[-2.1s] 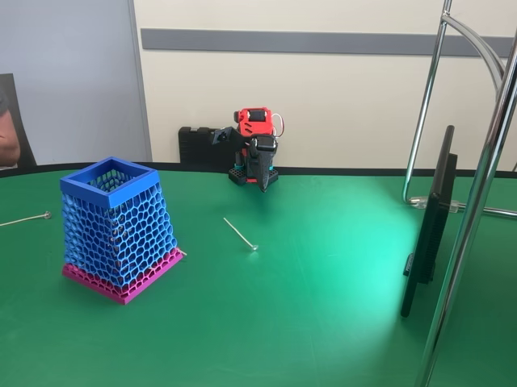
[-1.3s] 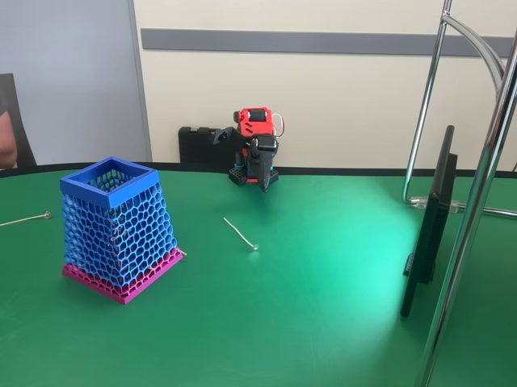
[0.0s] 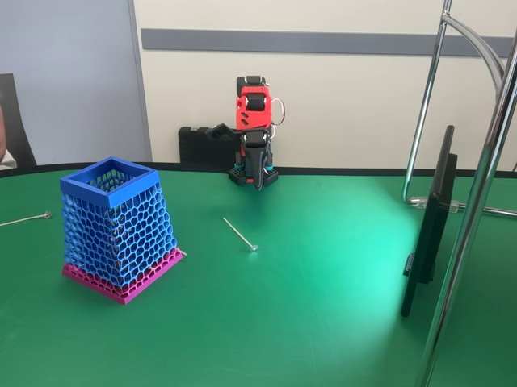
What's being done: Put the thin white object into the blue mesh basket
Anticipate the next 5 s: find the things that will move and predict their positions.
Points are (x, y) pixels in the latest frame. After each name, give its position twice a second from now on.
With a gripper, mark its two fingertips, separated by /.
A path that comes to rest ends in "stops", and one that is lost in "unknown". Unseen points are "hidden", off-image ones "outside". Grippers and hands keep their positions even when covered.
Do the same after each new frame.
black robot gripper: (258, 189)/(259, 191) (254, 201)/(256, 203) (249, 213)/(252, 214) (246, 225)/(251, 224) (246, 235)/(254, 233) (247, 243)/(257, 241) (250, 247)/(260, 245) (250, 246)/(260, 244) (243, 246)/(252, 244) stops

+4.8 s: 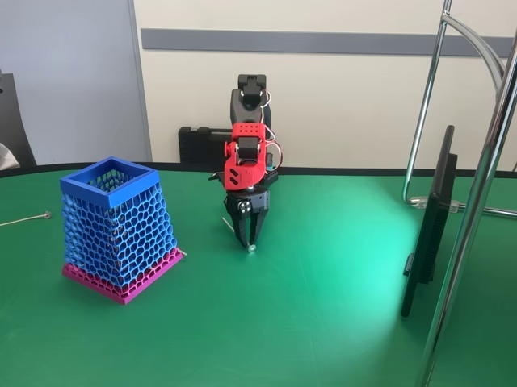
thin white wick with metal tab: (238, 235) (236, 236) (236, 236) (236, 230) (213, 178) (162, 136) (142, 143) (131, 161) (121, 179) hidden hidden
black robot gripper: (245, 247)/(252, 246) (247, 247)/(251, 247) (251, 245)/(254, 244) (257, 231)/(261, 230) (244, 174)/(248, 176) (185, 128)/(188, 131) (153, 122)/(159, 128) (131, 126)/(140, 134) (109, 130)/(120, 141) (150, 146)/(158, 154) (207, 164)/(211, 170)

